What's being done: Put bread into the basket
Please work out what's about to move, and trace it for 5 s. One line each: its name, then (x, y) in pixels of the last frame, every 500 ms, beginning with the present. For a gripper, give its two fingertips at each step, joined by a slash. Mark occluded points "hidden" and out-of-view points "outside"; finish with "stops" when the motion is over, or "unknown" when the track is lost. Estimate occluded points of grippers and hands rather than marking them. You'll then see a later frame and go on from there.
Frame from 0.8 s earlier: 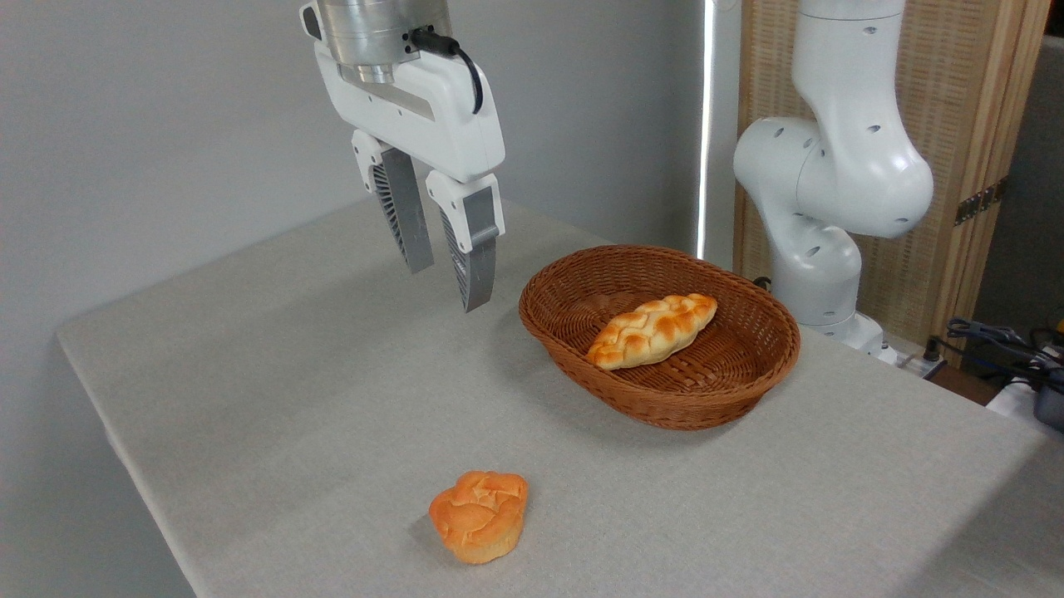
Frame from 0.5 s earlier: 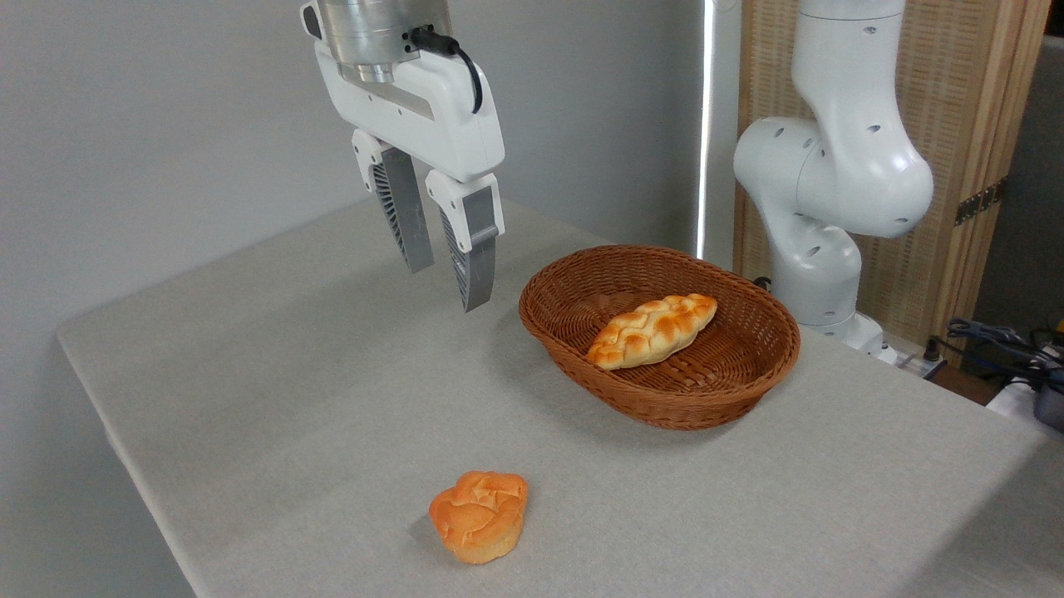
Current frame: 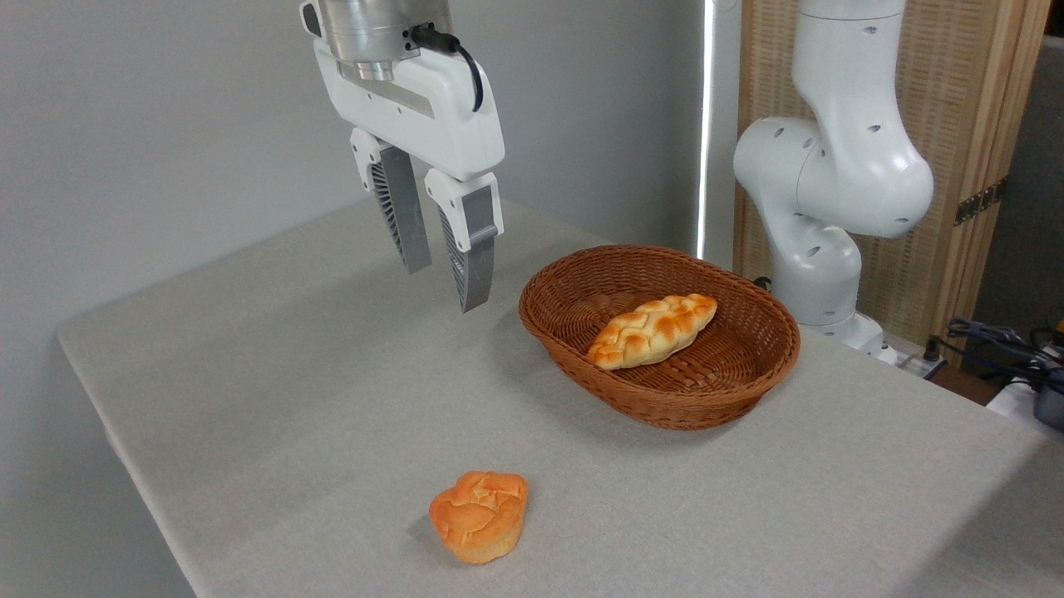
round orange bread roll: (481, 515) (481, 515) (481, 515) (476, 513) (476, 516) (477, 518) (484, 509) (535, 424) (641, 332) (650, 289) (599, 282)
white gripper with gray fingers: (419, 267)/(476, 306) (381, 380)/(439, 429) (439, 436)/(498, 484) (463, 479)/(521, 523) (466, 497)/(513, 533) (469, 502)/(507, 532) (477, 492)/(505, 513) (526, 406)/(547, 420) (637, 317)/(654, 328) (651, 279)/(660, 289) (597, 278)/(602, 288)

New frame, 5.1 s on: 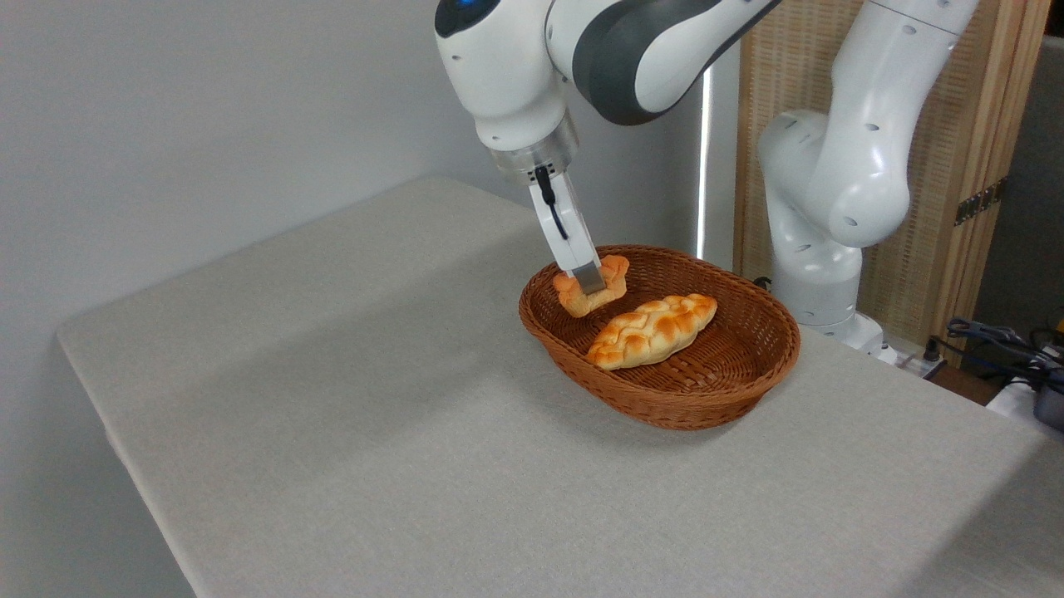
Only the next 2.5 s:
white gripper with gray fingers: (588, 281)/(593, 291) (585, 272)/(597, 302) (550, 249)/(562, 287) (489, 209)/(519, 262) (394, 239)/(444, 287) (393, 265)/(449, 309)

